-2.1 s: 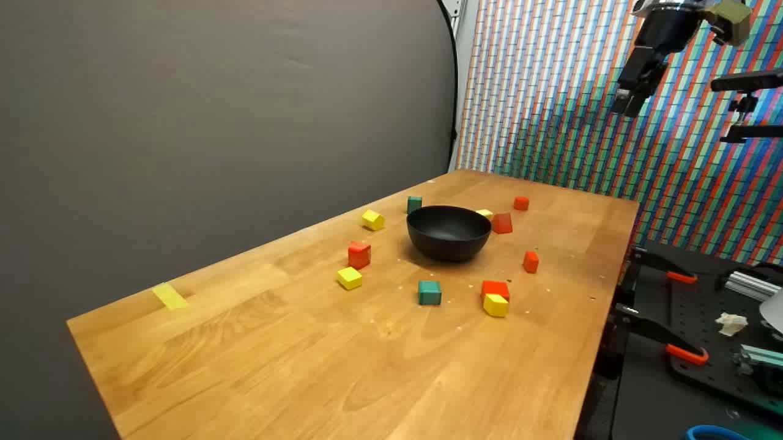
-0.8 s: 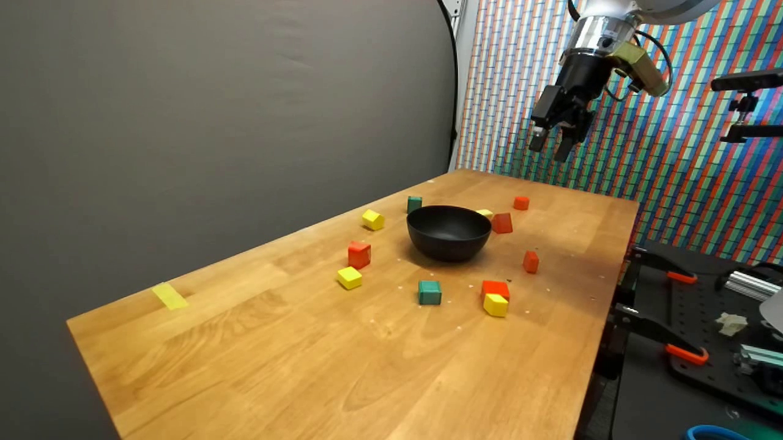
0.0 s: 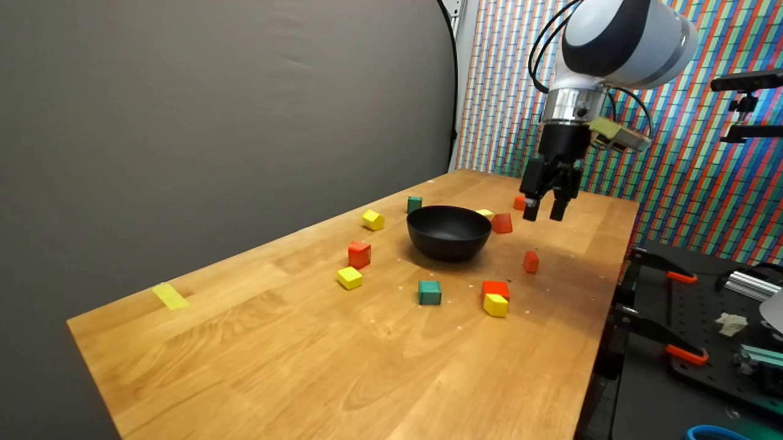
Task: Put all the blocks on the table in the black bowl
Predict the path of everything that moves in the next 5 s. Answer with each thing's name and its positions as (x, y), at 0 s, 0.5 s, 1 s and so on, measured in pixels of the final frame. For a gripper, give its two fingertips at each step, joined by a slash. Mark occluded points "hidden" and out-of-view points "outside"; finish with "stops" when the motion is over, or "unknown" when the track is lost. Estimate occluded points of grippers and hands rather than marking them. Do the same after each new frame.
small orange-red block: (531, 262) (531, 262) (532, 263) (521, 228) (477, 184) (449, 215) (433, 236) stops
gripper: (554, 220)/(530, 221) (547, 258)/(525, 264) (531, 268)/(523, 270) (522, 237)/(517, 240) (468, 173)/(463, 176) (442, 216)/(438, 219) (446, 216)/(434, 224) (493, 167)/(474, 172) (506, 187)/(484, 193) (524, 208)/(495, 211) (513, 221)/(483, 222)

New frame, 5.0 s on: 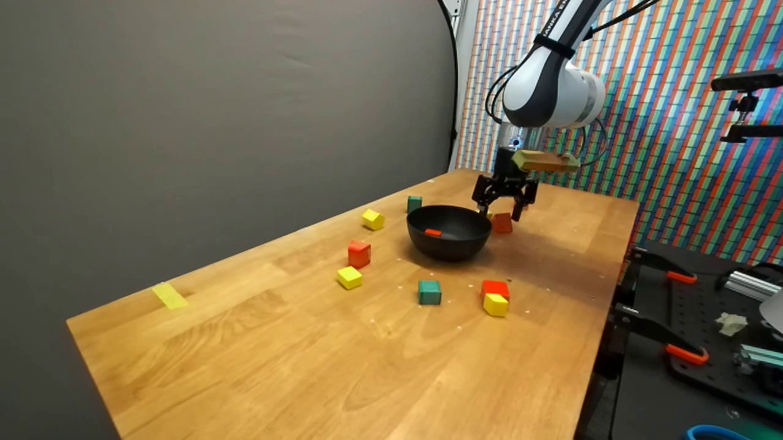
red wedge block: (502, 224) (502, 224) (496, 206) (465, 170) (442, 214) (453, 239) (458, 242) (458, 242) hidden hidden (458, 242)
gripper: (513, 221)/(483, 222) (508, 230)/(487, 231) (503, 214)/(490, 217) (460, 162)/(449, 166) (443, 219)/(432, 224) (445, 223)/(427, 231) (441, 194)/(429, 206) (449, 214)/(457, 240) (453, 228)/(462, 254) (446, 254)/(458, 282) (431, 272)/(440, 299)

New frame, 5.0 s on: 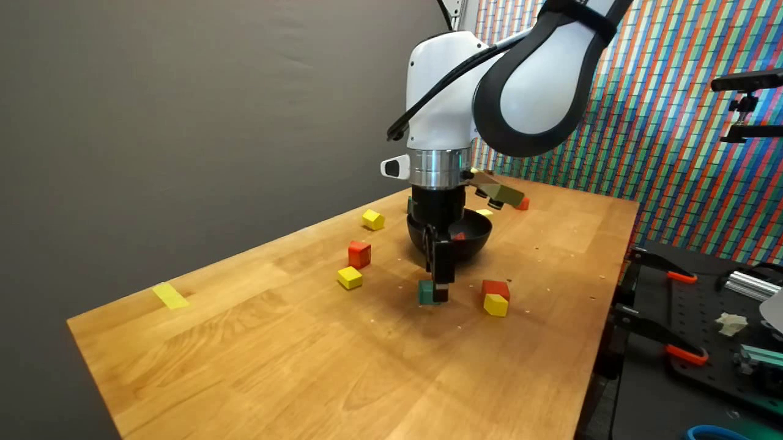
teal block: (429, 293) (429, 281) (435, 254) (452, 228) (457, 220) (445, 236) stops
wide red block: (495, 292) (495, 292) (495, 292) (495, 292) (495, 292) (495, 292) (495, 292) (494, 292) (492, 291) (490, 290) (485, 261)
yellow pentagonal block: (495, 306) (495, 306) (495, 306) (495, 306) (495, 306) (495, 306) (495, 306) (495, 306) (495, 306) (494, 305) (488, 273)
gripper: (431, 272)/(440, 299) (426, 288)/(429, 301) (426, 226)/(429, 237) (459, 188)/(459, 197) (463, 205)/(461, 219) (487, 197)/(487, 212) (522, 235)/(534, 254) (515, 270)/(530, 295) (495, 293)/(513, 324) (482, 295)/(494, 317) (478, 279)/(490, 301)

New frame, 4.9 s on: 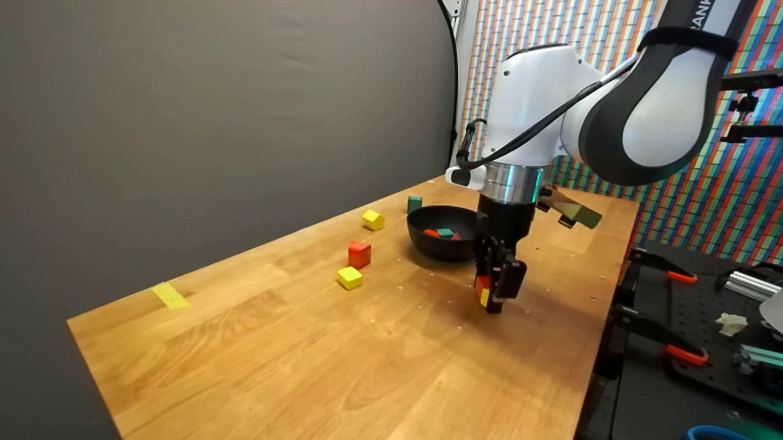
wide red block: (488, 286) (475, 198) (455, 174) (446, 193) (437, 213) (428, 231) stops
yellow pentagonal block: (492, 298) (477, 208) (451, 178) hidden hidden hidden hidden hidden hidden hidden hidden
tall red block: (358, 255) (358, 255) (358, 255) (358, 255) (358, 255) (358, 255) (358, 255) (358, 255) (358, 255) (367, 239) (378, 217)
gripper: (480, 290)/(492, 312) (468, 197)/(476, 216) (447, 173)/(448, 188) (428, 212)/(425, 225) (432, 197)/(428, 212) (406, 161)/(405, 175) (414, 173)/(411, 186) (393, 204)/(379, 216) (364, 224)/(349, 244) (358, 240)/(350, 251) (358, 234)/(352, 243)

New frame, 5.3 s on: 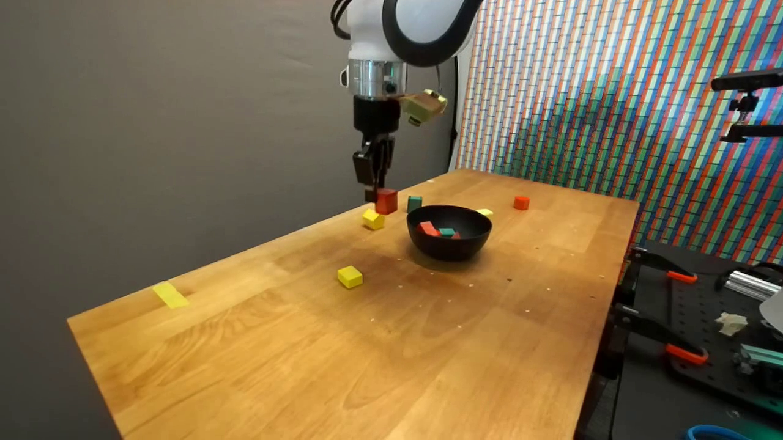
tall red block: (385, 202) (427, 219) (462, 235) stops
yellow pentagonal block: (373, 220) (373, 220) (373, 220) (373, 220) (373, 220) (373, 220) (373, 220) (373, 220) (373, 220) (377, 209) (384, 186)
gripper: (380, 193)/(373, 200) (458, 189)/(451, 196) (466, 193)/(451, 203) (424, 144)/(401, 152) (431, 166)/(407, 175) (409, 189)/(384, 200) (382, 200)/(358, 212) (377, 198)/(352, 213) (383, 204)/(357, 219) (382, 221)/(366, 228) (374, 196)/(360, 201)

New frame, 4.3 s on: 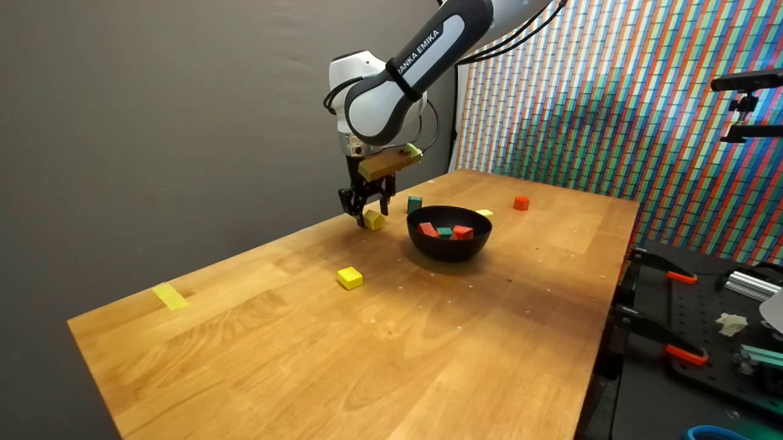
yellow pentagonal block: (373, 220) (380, 197) (392, 181) (431, 206) (465, 227) stops
teal block: (415, 205) (415, 205) (415, 205) (415, 205) (415, 205) (415, 205) (415, 205) (414, 206) (413, 206) (403, 194) (406, 170)
gripper: (384, 213)/(362, 225) (374, 217)/(360, 222) (403, 178)/(389, 183) (480, 201)/(465, 208) (484, 188)/(451, 193) (453, 169)/(421, 172) (426, 178)/(397, 184) (423, 195)/(395, 203) (422, 206)/(403, 211) (407, 200)/(391, 202) (417, 166)/(402, 171)

